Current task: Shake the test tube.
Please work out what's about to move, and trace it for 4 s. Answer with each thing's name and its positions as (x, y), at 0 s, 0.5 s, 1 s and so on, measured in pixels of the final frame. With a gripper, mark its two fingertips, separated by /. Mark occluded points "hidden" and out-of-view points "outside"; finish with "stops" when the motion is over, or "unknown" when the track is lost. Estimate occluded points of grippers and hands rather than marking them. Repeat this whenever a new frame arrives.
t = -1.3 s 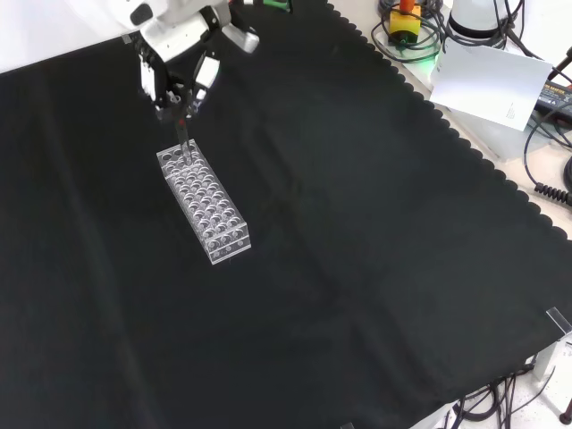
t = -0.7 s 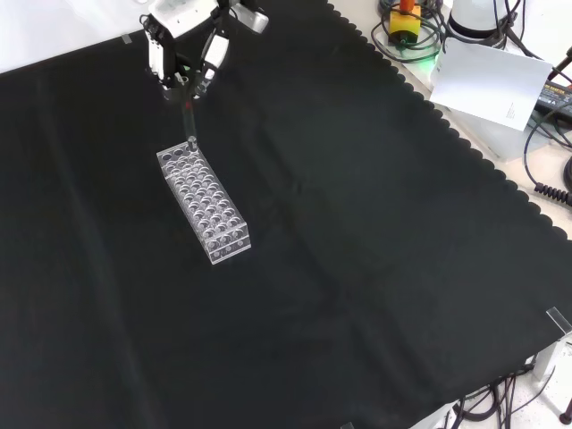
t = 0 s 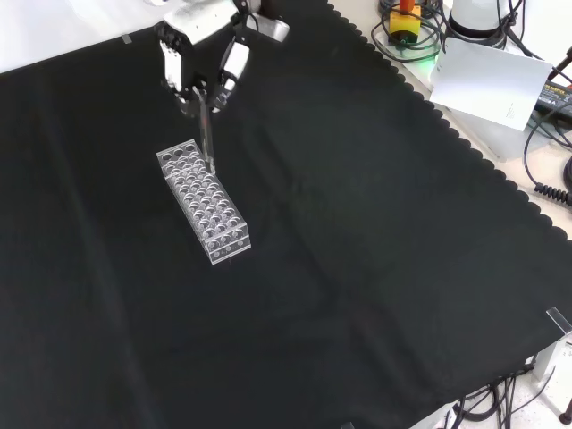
clear test tube: (206, 131) (206, 136) (189, 104) (184, 96) (190, 113) (197, 130) (183, 105) (170, 79) (162, 64)
white and black robot gripper: (194, 113)/(212, 107) (194, 118)/(212, 113) (177, 89)/(194, 84) (173, 81)/(189, 77) (179, 97)/(195, 92) (185, 113)/(202, 108) (171, 88)/(188, 84) (157, 64)/(174, 59) (149, 49)/(165, 45)

